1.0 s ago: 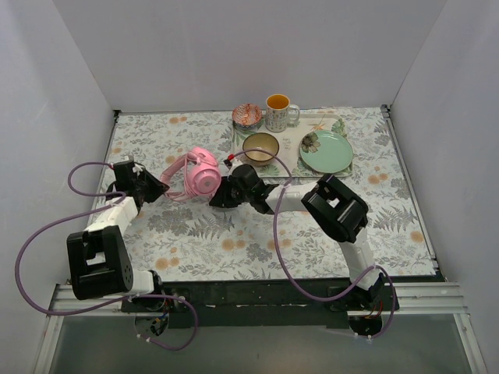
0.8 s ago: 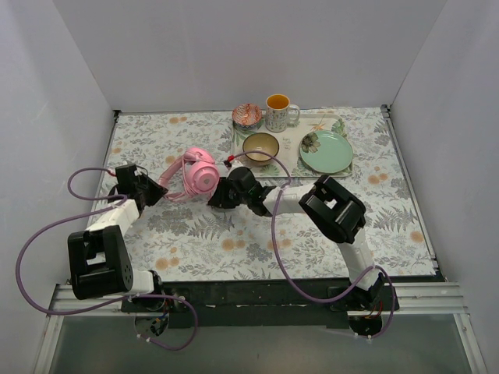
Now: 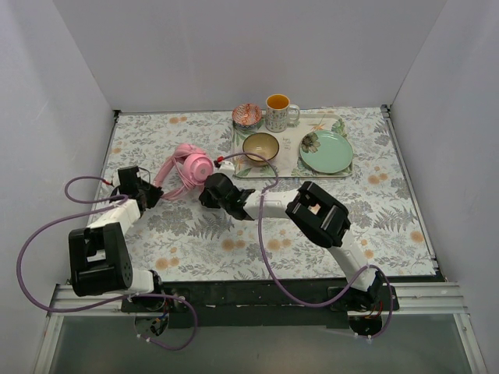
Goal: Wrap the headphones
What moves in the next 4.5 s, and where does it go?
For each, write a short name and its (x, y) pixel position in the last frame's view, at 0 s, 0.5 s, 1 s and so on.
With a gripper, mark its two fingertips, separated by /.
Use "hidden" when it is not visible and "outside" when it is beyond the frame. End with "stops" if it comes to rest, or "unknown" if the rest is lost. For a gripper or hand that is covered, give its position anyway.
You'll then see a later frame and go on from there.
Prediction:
robot's left gripper: (160, 194)/(161, 192) (163, 193)/(164, 191) (163, 191)/(164, 190) (162, 189)/(164, 187) (160, 186)/(168, 176) (154, 190)/(168, 171) (145, 170)/(168, 157) (154, 168)/(180, 170) (154, 203)/(180, 209) (146, 202)/(173, 206)
robot's right gripper: (202, 197)/(205, 197) (198, 199)/(201, 199) (198, 200)/(202, 199) (201, 206)/(208, 204) (202, 208)/(210, 205) (206, 190)/(214, 186) (248, 171)/(262, 166) (323, 163)/(351, 166) (325, 164)/(352, 166) (318, 168)/(344, 169)

